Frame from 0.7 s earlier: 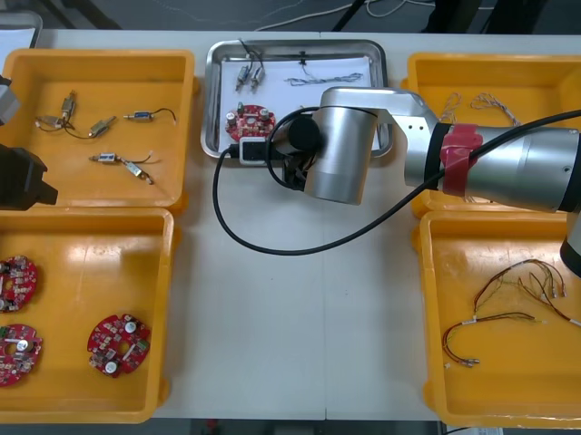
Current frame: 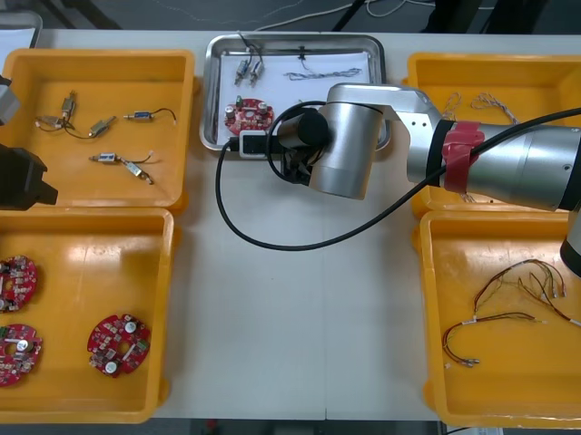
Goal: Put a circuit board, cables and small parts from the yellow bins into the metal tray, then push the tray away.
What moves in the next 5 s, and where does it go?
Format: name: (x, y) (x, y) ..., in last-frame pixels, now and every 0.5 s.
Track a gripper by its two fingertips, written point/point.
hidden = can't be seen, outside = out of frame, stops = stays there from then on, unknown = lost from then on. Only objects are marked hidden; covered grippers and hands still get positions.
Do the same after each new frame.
robot's right gripper: (288, 158)/(289, 140) (290, 164)/(291, 137) (299, 168)/(298, 139) (322, 165)/(325, 134) (366, 176)/(384, 149) (419, 191)/(445, 172) (476, 201)/(507, 190) (530, 237)/(568, 238) (555, 256)/outside (539, 259)/(575, 261) (531, 272)/(566, 275)

